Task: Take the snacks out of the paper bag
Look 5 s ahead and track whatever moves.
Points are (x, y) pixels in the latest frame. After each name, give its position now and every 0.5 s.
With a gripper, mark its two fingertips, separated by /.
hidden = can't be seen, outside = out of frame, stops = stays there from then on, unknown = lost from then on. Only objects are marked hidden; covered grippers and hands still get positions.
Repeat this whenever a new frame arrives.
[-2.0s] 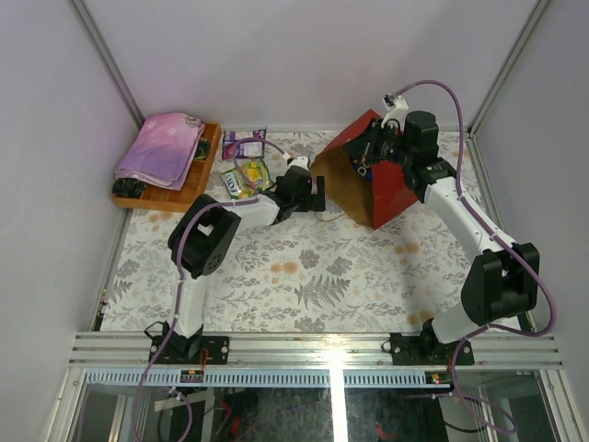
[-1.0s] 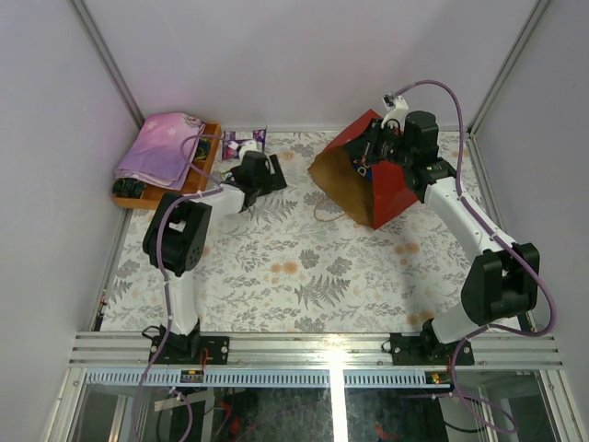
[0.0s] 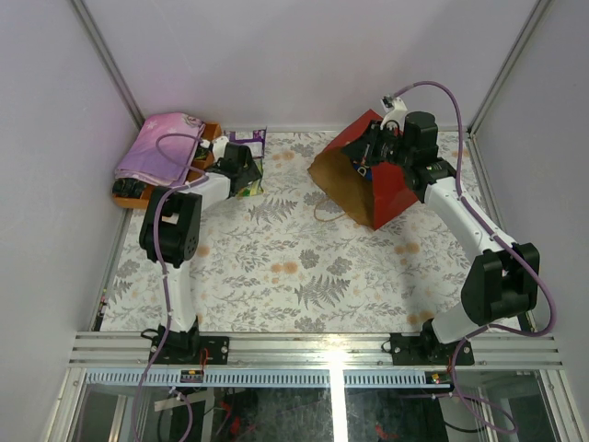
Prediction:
red paper bag: (368, 171) (369, 173) (370, 173) (371, 173) (372, 173) (365, 173) (322, 173) (301, 174) (308, 177) (308, 177) (314, 172)
blue Doritos bag: (375, 170) hidden hidden hidden hidden hidden hidden hidden (313, 172) stops
green and yellow candy packet: (242, 179) (241, 178) (241, 178) (241, 178) (241, 178) (241, 178) hidden hidden (229, 178) stops
robot's left gripper: (229, 187)/(252, 174) (281, 138)/(310, 141) (286, 166)/(311, 181) (295, 146)/(318, 162) (310, 150)/(327, 161) (309, 153)/(309, 153) (246, 153)/(246, 153) (265, 177)/(265, 177) (292, 195)/(292, 195) (269, 207)/(296, 202) (272, 169)/(302, 165)
robot's right gripper: (341, 150)/(341, 150) (337, 156)/(356, 157) (381, 170)/(404, 179) (382, 190)/(404, 201) (385, 187)/(409, 197) (386, 187)/(409, 196) (376, 190)/(398, 199) (340, 215)/(365, 214) (345, 217)/(373, 213) (338, 208)/(363, 205) (351, 188)/(358, 187)

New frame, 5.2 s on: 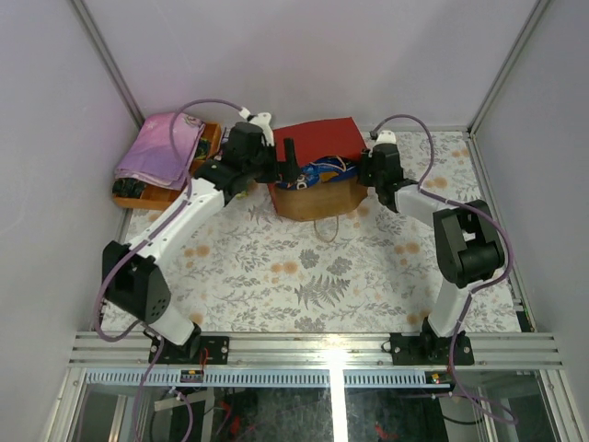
blue Doritos bag: (318, 168) (327, 161) (329, 166) (329, 166) (329, 166) (330, 174) (342, 207) (384, 196) (398, 147) (376, 135) (370, 132)
robot's left gripper: (273, 172)/(303, 172) (313, 151)/(340, 171) (322, 150)/(346, 173) (297, 157)/(325, 173) (283, 161)/(312, 172) (279, 163)/(309, 173) (274, 167)/(305, 177) (273, 169)/(304, 178) (270, 173)/(301, 182) (267, 177)/(298, 185) (269, 178)/(299, 187)
robot's right gripper: (358, 171)/(364, 171) (353, 154)/(377, 155) (356, 216)/(375, 228) (343, 187)/(346, 205) (348, 148)/(344, 169) (342, 172)/(342, 173) (357, 200)/(357, 200) (430, 210)/(430, 210) (406, 124)/(407, 125) (424, 148)/(436, 169) (366, 133)/(387, 138)

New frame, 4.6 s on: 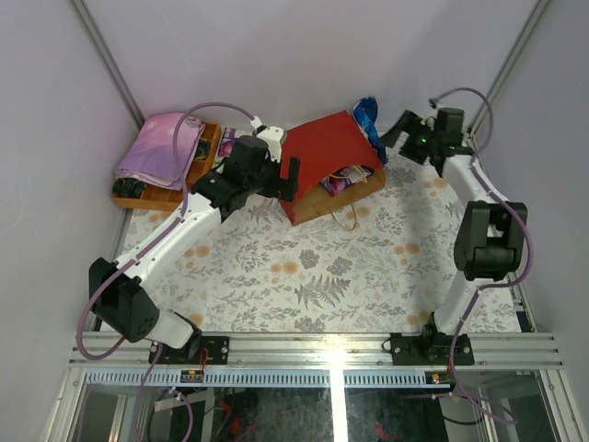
blue Doritos bag: (370, 132) (370, 132) (375, 133) (423, 160) (407, 179) (409, 180) (427, 174) (437, 171) (421, 181) (420, 191) (421, 191)
robot's left gripper: (269, 178)/(299, 187) (268, 179)/(299, 188) (268, 179)/(299, 188) (269, 181)/(300, 190) (268, 185)/(298, 195) (267, 185)/(297, 195) (269, 186)/(299, 195) stops
robot's right gripper: (381, 139)/(401, 151) (367, 137)/(388, 141) (387, 145)/(387, 145) (423, 152)/(430, 152) (404, 117)/(430, 119) (407, 175)/(414, 181) (436, 163)/(448, 175) (424, 153)/(445, 163) (390, 180)/(414, 174) (398, 180)/(423, 171) (394, 146)/(416, 147)

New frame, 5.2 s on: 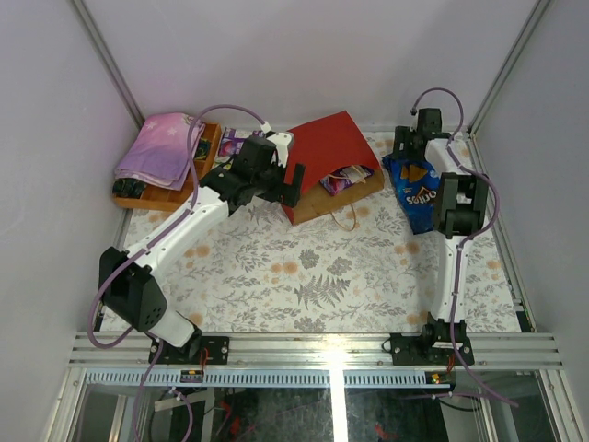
blue Doritos bag: (420, 192) (422, 182) (427, 178) stops
purple candy packet: (344, 175) (344, 175) (344, 175) (344, 175) (344, 175) (344, 175) (344, 175) (343, 173) (341, 172) (346, 199) (400, 245)
robot's left gripper: (271, 186)/(300, 196) (269, 186)/(299, 196) (270, 188)/(299, 198) (265, 186)/(295, 196) (241, 177)/(272, 180) stops
robot's right gripper: (394, 156)/(416, 158) (399, 151)/(423, 151) (405, 145)/(431, 142) (405, 121)/(430, 125) (390, 199)/(411, 213) (358, 205)/(373, 220) (340, 181)/(346, 197) (334, 175)/(338, 187) (332, 181)/(332, 182) (337, 202)/(337, 202) (391, 244)/(391, 244)

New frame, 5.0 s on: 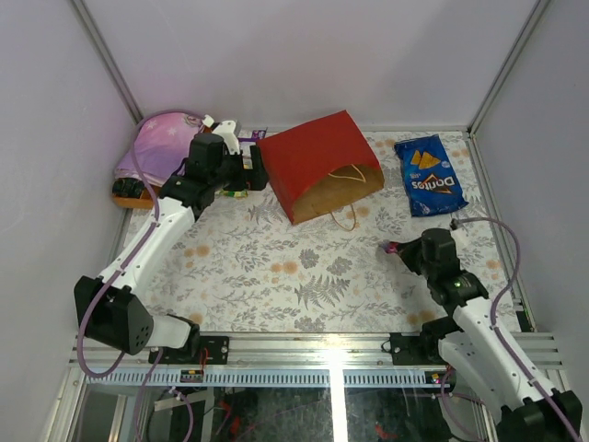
blue Doritos bag: (430, 176) (430, 176) (430, 176) (430, 173) (432, 162) stops
purple candy packet: (405, 249) (424, 246) (439, 240) (436, 229) (435, 217) (441, 216) stops
robot's right gripper: (397, 246)/(397, 246) (437, 267)/(437, 267) (439, 250)/(439, 250) (432, 240)/(432, 240) (428, 220)/(432, 230) (391, 201)/(414, 217) (323, 207)/(334, 217) (304, 174)/(308, 186) (303, 180)/(306, 193) (299, 180)/(299, 180) (324, 226)/(324, 226)

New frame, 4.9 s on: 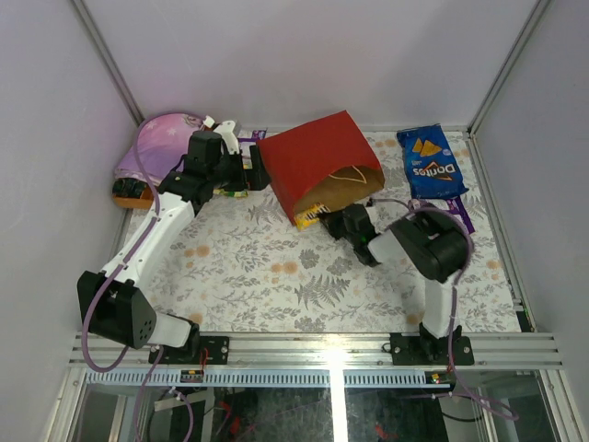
yellow M&M's packet: (312, 216) (358, 217) (406, 164) (404, 161) (403, 166) stops
robot's right gripper: (319, 216)/(319, 216) (376, 200)/(376, 200) (407, 142)/(407, 142) (404, 152)/(404, 152) (402, 134)/(427, 138) (388, 203)/(410, 212) (353, 191)/(358, 207) (301, 158)/(293, 175) (291, 150)/(285, 170) (289, 151)/(288, 154) (304, 151)/(302, 166)

